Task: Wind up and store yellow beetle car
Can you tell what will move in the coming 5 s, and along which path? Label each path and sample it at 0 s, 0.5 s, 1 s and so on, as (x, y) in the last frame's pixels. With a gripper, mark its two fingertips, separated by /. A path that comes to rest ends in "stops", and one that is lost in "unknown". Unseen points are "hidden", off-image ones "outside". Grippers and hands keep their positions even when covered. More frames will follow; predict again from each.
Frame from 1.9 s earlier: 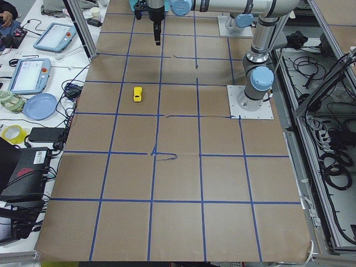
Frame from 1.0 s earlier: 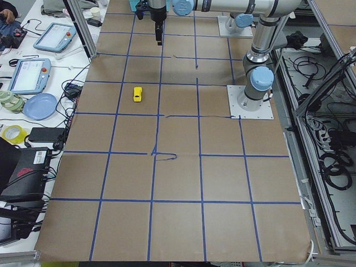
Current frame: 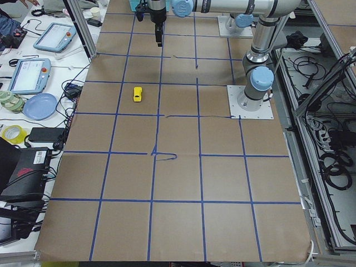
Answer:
robot's left gripper: (161, 47)/(161, 35) (161, 49)/(162, 38) (162, 48)/(162, 36) (162, 48)/(162, 36) (162, 48)/(162, 36) (162, 48)/(162, 37) (162, 49)/(162, 38) (159, 51)/(160, 39) (154, 58)/(152, 47) (155, 69)/(145, 60) (150, 80)/(137, 75)

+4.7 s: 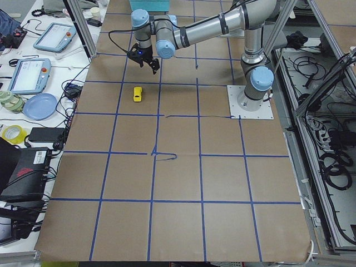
yellow toy beetle car: (137, 94) (137, 94) (137, 94) (137, 93) (136, 92) (136, 91) (140, 82) (143, 74) (143, 78) (142, 83) (141, 88)
robot's left gripper: (155, 73)/(143, 67) (147, 84)/(134, 79) (143, 91)/(129, 87) (144, 93)/(131, 91) (143, 94)/(132, 93) (140, 92)/(133, 91) (142, 78)/(135, 77) (147, 73)/(141, 72) (147, 77)/(141, 77) (146, 82)/(139, 82) (145, 87)/(139, 86)

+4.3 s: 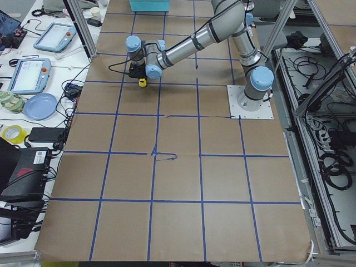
yellow toy beetle car: (143, 80) (142, 86) (141, 91) (140, 97) (139, 101) (139, 105) (138, 114) (138, 118) (138, 122) (140, 117) (144, 106)
robot's left gripper: (146, 80)/(140, 79) (145, 85)/(139, 84) (145, 90)/(138, 89) (144, 96)/(137, 96) (143, 101)/(137, 100) (143, 106)/(136, 106) (142, 113)/(135, 112) (142, 119)/(135, 118) (143, 123)/(136, 122) (144, 123)/(132, 121) (144, 119)/(129, 116)

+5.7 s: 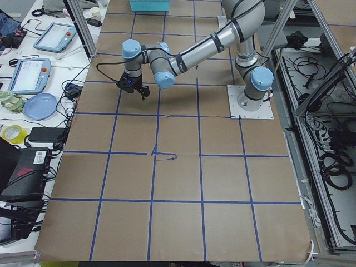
yellow toy beetle car: hidden hidden hidden (156, 46) (156, 46) (156, 46) (156, 46) (156, 46) (156, 46) (156, 44) (154, 34)
robot's left gripper: (144, 99)/(130, 93) (140, 79)/(133, 68) (149, 59)/(147, 48) (156, 57)/(156, 46) (159, 55)/(161, 43) (162, 52)/(165, 40) stops
robot's right gripper: outside outside outside outside (163, 9)/(153, 4) (162, 25)/(150, 23) (165, 38)/(153, 38) (165, 43)/(153, 43) (164, 45)/(152, 44) (161, 47)/(153, 46) (158, 36)/(152, 35)

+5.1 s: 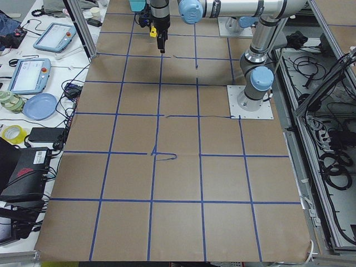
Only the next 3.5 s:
robot's right gripper: (157, 27)/(151, 26) outside outside outside (155, 2)/(150, 2) outside outside outside

